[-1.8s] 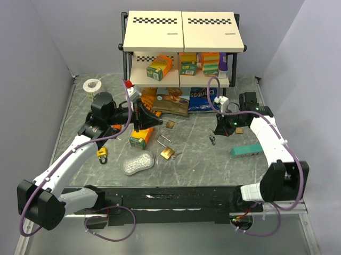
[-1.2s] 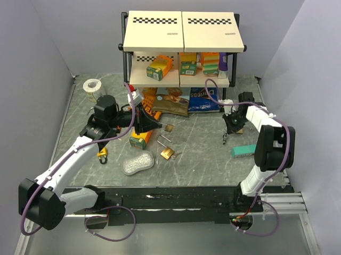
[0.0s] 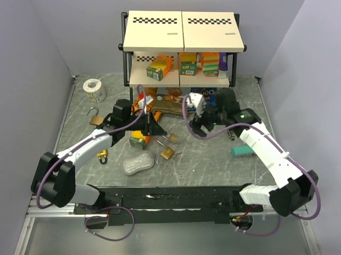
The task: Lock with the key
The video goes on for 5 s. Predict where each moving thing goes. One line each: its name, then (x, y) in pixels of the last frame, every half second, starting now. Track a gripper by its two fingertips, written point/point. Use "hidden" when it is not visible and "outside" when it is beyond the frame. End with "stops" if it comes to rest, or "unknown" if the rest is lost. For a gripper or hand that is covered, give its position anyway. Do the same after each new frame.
small brass padlock: (171, 137) hidden hidden hidden (216, 140) (218, 137) (220, 136) stops
single silver key: hidden hidden hidden hidden hidden hidden (95, 127) (95, 127) (96, 127) (97, 123) (99, 119)
robot's left gripper: (167, 133)/(167, 133) (169, 133)/(169, 133) (169, 132)/(169, 132) (167, 132)/(170, 132) (139, 119)/(150, 121) (127, 118)/(140, 119) (102, 121)/(117, 117) (85, 116)/(101, 114) (89, 119)/(104, 119) (91, 120)/(104, 121) (93, 125)/(104, 123)
robot's right gripper: (192, 131)/(199, 116) (173, 144)/(176, 130) (170, 141)/(173, 130) (173, 138)/(174, 132) (206, 141)/(210, 139) (216, 139)/(220, 138) (216, 137)/(226, 135) (209, 130)/(224, 125) (203, 127)/(216, 116) (198, 127)/(210, 115) (183, 129)/(193, 117)

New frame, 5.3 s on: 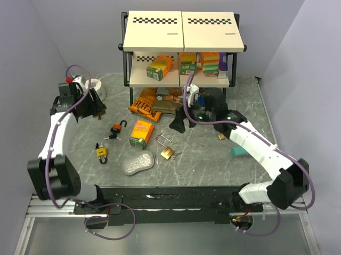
large brass padlock: (99, 111) (128, 115) (134, 111) (145, 113) (157, 115) (167, 128) (172, 140) (171, 141) (171, 143) (172, 145) (174, 142)
single silver key: (100, 117) (131, 122) hidden hidden hidden hidden hidden hidden hidden (185, 148) hidden
robot's left gripper: (94, 112)/(105, 107) (127, 119)/(135, 111) (134, 114)/(141, 105) (137, 110)/(143, 101) (136, 111)/(145, 99) (144, 115)/(149, 131) (160, 138)/(159, 147) (161, 146)/(159, 151) (159, 149)/(159, 150) (162, 147)/(162, 148) (164, 145)/(164, 145)
robot's right gripper: (169, 126)/(181, 116) (144, 118)/(157, 112) (134, 114)/(149, 110) (136, 112)/(140, 111) (146, 117)/(149, 116) (174, 137)/(175, 135) (176, 148)/(177, 146) (176, 148)/(176, 146) (177, 151)/(177, 141) (182, 152)/(182, 135) (175, 151)/(174, 147)

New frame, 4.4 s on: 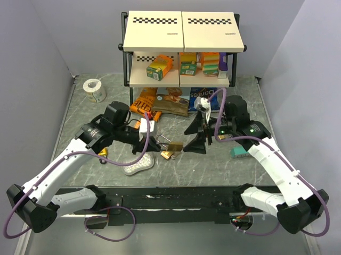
large brass padlock: (172, 146) (174, 142) (174, 142) (174, 144) (172, 143) (169, 143) (169, 144) (168, 143) (167, 140) stops
single silver key: (185, 148) hidden hidden hidden hidden (182, 147) (182, 148) (182, 147) (203, 140) (207, 134) (208, 134)
robot's left gripper: (161, 149)/(160, 150) (164, 145)/(164, 145) (164, 145)/(164, 146) (167, 148)/(167, 149) (171, 145)/(171, 146) (164, 144)/(164, 145) (164, 145)/(164, 146) (163, 144)/(163, 144) (162, 141)/(162, 141) stops
robot's right gripper: (183, 149)/(184, 133) (176, 152)/(175, 145) (174, 152)/(174, 148) (174, 154)/(174, 151) (172, 154)/(172, 151) (183, 148)/(184, 136) (181, 148)/(182, 143) (183, 147)/(183, 147) (203, 139)/(203, 139) (208, 136)/(208, 136) (204, 134)/(213, 133)

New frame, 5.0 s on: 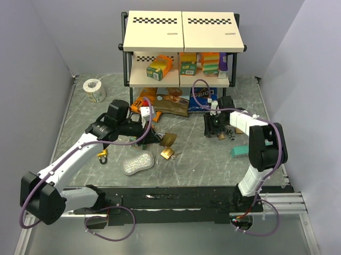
large brass padlock: (165, 139) (171, 143) (176, 139) (177, 139) (186, 139) (196, 137) stops
robot's left gripper: (161, 140)/(161, 141) (167, 144)/(168, 144) (173, 139)/(173, 139) (174, 140)/(175, 140) (163, 126)/(170, 128) (147, 110)/(159, 115) (146, 119)/(157, 128) (149, 135)/(150, 152) (168, 143)/(161, 159) (170, 148)/(161, 161) (170, 150)/(164, 158)
robot's right gripper: (205, 134)/(212, 133) (194, 130)/(206, 119) (178, 151)/(182, 132) (176, 148)/(180, 130) (183, 148)/(189, 136) (194, 145)/(205, 142) (192, 140)/(203, 139) (188, 135)/(203, 133) (195, 128)/(210, 119) (198, 140)/(210, 128) (200, 141)/(211, 134)

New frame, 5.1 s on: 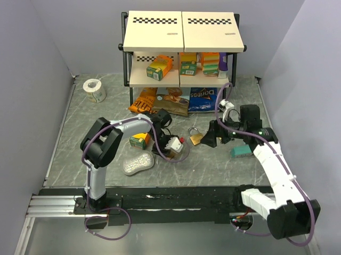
long-shackle brass padlock: (169, 149) (174, 141) (181, 139) (186, 138) (187, 137) (187, 136) (183, 144) (182, 145) (180, 146) (180, 147) (181, 144)
silver keys on ring: (178, 158) (183, 150) (190, 148) (195, 147) (197, 145) (200, 147) hidden (198, 154) hidden hidden hidden
robot's left gripper: (170, 149)/(165, 158) (180, 135)/(176, 146) (187, 135)/(183, 147) (187, 133)/(183, 146) (182, 125)/(179, 143) (166, 123)/(166, 139) (172, 140)/(171, 145) (171, 142)/(169, 151) (171, 147)/(171, 150) stops
robot's right gripper: (201, 141)/(212, 135) (197, 141)/(204, 139) (186, 145)/(189, 141) (184, 142)/(185, 141) (187, 140)/(187, 140) (190, 141)/(190, 139) (188, 148)/(188, 145) (187, 149)/(187, 146) (186, 149)/(186, 146) (187, 156)/(186, 137) (185, 153)/(184, 140)

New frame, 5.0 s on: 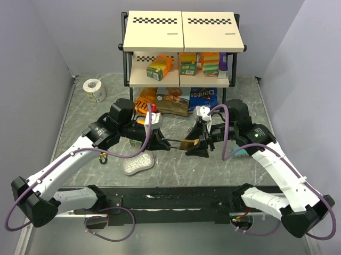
long-shackle brass padlock: (181, 145) (181, 144) (180, 144) (181, 146) (180, 148) (175, 145) (169, 141) (163, 137) (161, 140) (159, 143) (159, 145)
silver keys on ring: hidden hidden hidden hidden (198, 154) (192, 150) (193, 147) (194, 143) (188, 143) (181, 142) (181, 142)
robot's left gripper: (171, 147)/(170, 148) (171, 147)/(171, 148) (174, 149)/(174, 150) (177, 151)/(177, 151) (171, 149)/(171, 150) (170, 150)/(170, 150) (167, 147)/(167, 148) (156, 141)/(156, 142) (154, 144)/(154, 145) (153, 147)/(153, 148) (155, 148)/(155, 148)
robot's right gripper: (185, 153)/(184, 140) (183, 149)/(183, 145) (182, 149)/(182, 146) (181, 151)/(181, 148) (188, 147)/(188, 135) (191, 149)/(191, 141) (190, 146)/(190, 146) (193, 140)/(193, 140) (183, 140)/(183, 140) (178, 139)/(182, 135) (175, 143)/(180, 128)

